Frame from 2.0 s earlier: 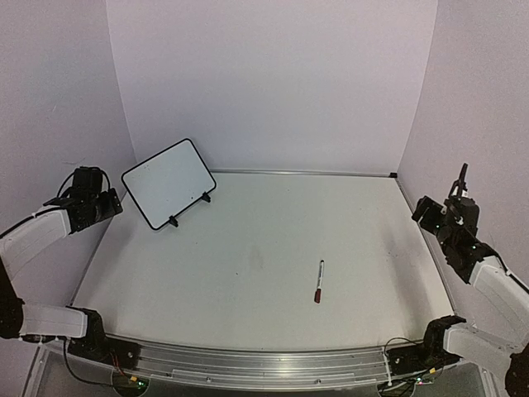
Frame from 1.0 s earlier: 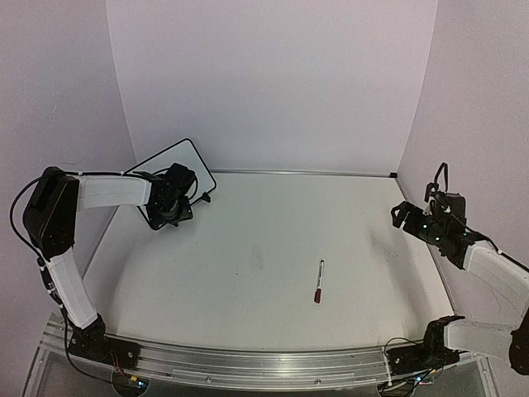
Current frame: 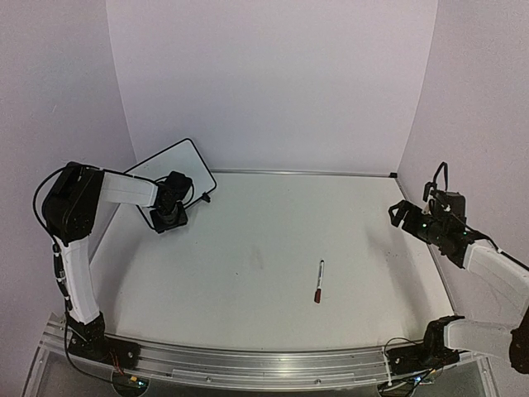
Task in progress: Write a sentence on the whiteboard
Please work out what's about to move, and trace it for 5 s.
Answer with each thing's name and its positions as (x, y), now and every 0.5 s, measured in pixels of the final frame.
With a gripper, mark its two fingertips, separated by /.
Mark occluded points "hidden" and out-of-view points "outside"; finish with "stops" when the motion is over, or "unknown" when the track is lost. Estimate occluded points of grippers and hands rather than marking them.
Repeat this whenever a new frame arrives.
black-framed whiteboard: (169, 184) (169, 183) (170, 182) (172, 181) (190, 190) (214, 205) (234, 219) (245, 226) stops
left gripper: (182, 220)/(162, 228) (178, 220)/(165, 226) (174, 221)/(167, 223) (170, 220)/(163, 222) (177, 231)/(170, 232) (195, 246)/(189, 247) (213, 262)/(206, 262) (226, 277)/(211, 274) (226, 270)/(219, 260) (222, 255)/(219, 247) (219, 239)/(217, 234)
right gripper: (393, 224)/(389, 210) (393, 224)/(389, 210) (393, 224)/(389, 210) (393, 223)/(389, 209) (392, 224)/(388, 210) (386, 227)/(380, 213) (375, 234)/(368, 220) (360, 242)/(353, 229) (331, 258)/(326, 249) (327, 265)/(318, 259) (326, 272)/(312, 268)

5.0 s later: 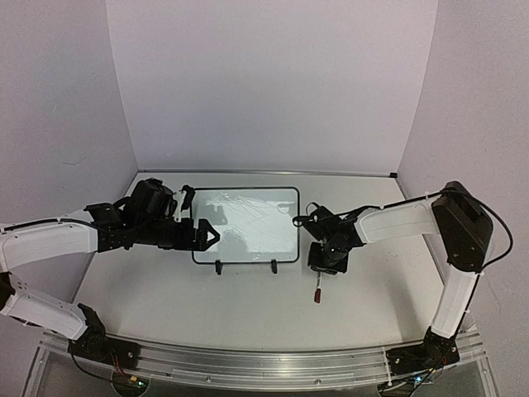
white marker pen: (320, 279) (306, 256) (291, 231) (276, 216) (274, 214) (270, 208) (266, 238) (270, 254) (272, 260) (273, 258) (299, 241)
red marker cap: (317, 296) (301, 275) (284, 253) (268, 239) (269, 235) (259, 231) (246, 258) (246, 271) (246, 276) (248, 275) (242, 278)
left gripper: (219, 239)/(217, 234) (242, 243)/(241, 236) (266, 247)/(267, 239) (278, 246)/(277, 239) (275, 242)/(274, 237) (263, 238)/(262, 233) (244, 266)/(244, 261) (241, 278)/(243, 273) (242, 284)/(244, 279) (244, 284)/(245, 279) (238, 287)/(240, 282)
right gripper: (326, 272)/(312, 268) (310, 249)/(303, 244) (294, 225)/(291, 218) (280, 207)/(279, 200) (277, 202)/(276, 196) (276, 198)/(276, 192) (291, 197)/(292, 193) (272, 250)/(269, 245) (271, 259)/(269, 254) (273, 259)/(271, 254) (303, 240)/(301, 235)

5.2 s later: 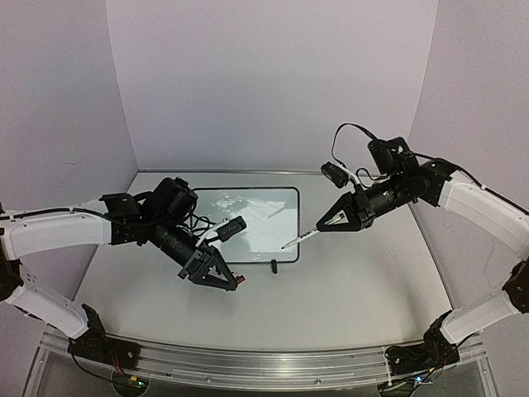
black-framed whiteboard: (245, 226) (245, 226) (245, 226) (245, 226) (245, 226) (245, 226) (245, 226) (245, 226) (249, 227) (254, 229) (257, 230)
white marker pen: (313, 232) (330, 227) (339, 221) (341, 222) (341, 222) (338, 224) (334, 225) (330, 227) (327, 231) (325, 232) (322, 233)
red marker cap: (238, 280) (226, 286) (230, 296) (236, 304) stops
left gripper: (235, 289)/(236, 284) (226, 294)/(226, 289) (230, 303)/(231, 297) (236, 309)/(236, 300) (217, 262)/(219, 255) (206, 230)/(207, 224) (208, 225)/(208, 220) (210, 229)/(210, 224) (214, 238)/(213, 233) (215, 245)/(215, 240) (213, 240)/(213, 235)
right gripper: (319, 230)/(317, 225) (334, 227)/(333, 222) (342, 222)/(341, 218) (344, 224)/(343, 220) (344, 223)/(343, 219) (340, 225)/(340, 221) (336, 226)/(336, 222) (332, 229)/(332, 224) (328, 231)/(328, 227) (326, 234)/(326, 229) (323, 234)/(323, 230)

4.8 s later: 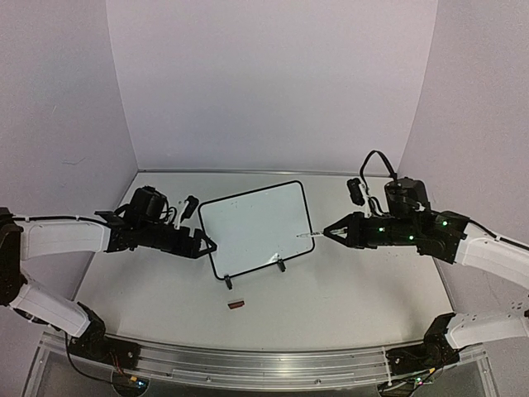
black-framed whiteboard: (257, 230) (257, 230) (257, 230) (251, 233) (245, 236) stops
white marker pen: (323, 233) (320, 233) (321, 232) (319, 234) (303, 233) (268, 230) (233, 221) (220, 219) (217, 220) (218, 227) (222, 234)
left gripper: (215, 250)/(215, 244) (209, 226)/(209, 221) (208, 220)/(207, 216) (202, 225)/(201, 221) (196, 230)/(195, 226) (193, 232)/(192, 227) stops
right gripper: (324, 235)/(324, 230) (321, 233)/(321, 229) (321, 233)/(321, 229) (320, 234)/(320, 230) (304, 234)/(304, 230) (268, 231)/(268, 227) (233, 223)/(233, 218) (221, 220)/(221, 216) (219, 221)/(219, 217) (219, 227)/(219, 223) (223, 236)/(223, 232)

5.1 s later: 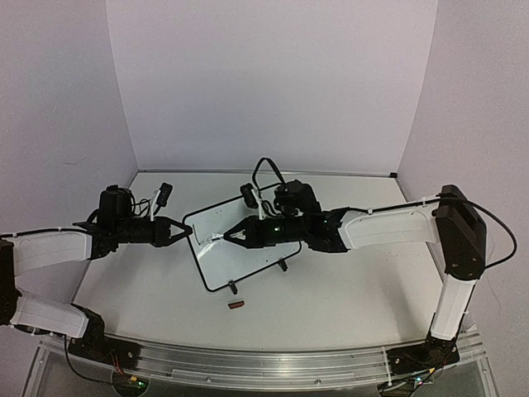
white marker pen: (223, 237) (222, 223) (223, 222) (223, 225) (221, 227) (220, 232) (224, 234) (228, 234) (230, 226) stops
right gripper: (224, 238)/(224, 234) (223, 225)/(223, 221) (224, 223)/(224, 219) (224, 227)/(224, 223) (221, 228)/(221, 224) (221, 232)/(221, 228) (224, 235)/(224, 230) (229, 235)/(229, 231) (231, 227)/(231, 223) stops

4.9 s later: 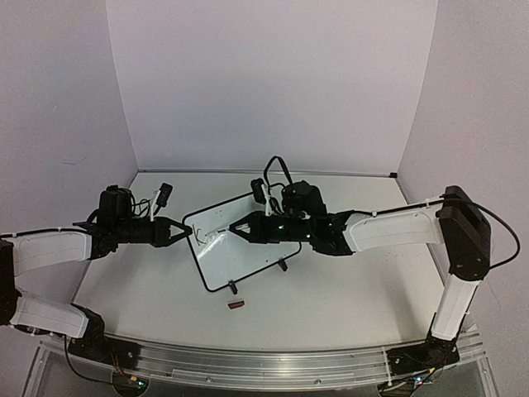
white marker pen: (228, 229) (231, 226) (233, 223) (231, 221) (230, 225) (231, 229) (235, 225) (238, 222) stops
right gripper: (229, 230)/(229, 226) (232, 227)/(232, 223) (233, 224)/(233, 220) (231, 222)/(231, 218) (230, 226)/(231, 222) (231, 230)/(232, 226) (235, 226)/(235, 222) (239, 223)/(239, 219) stops

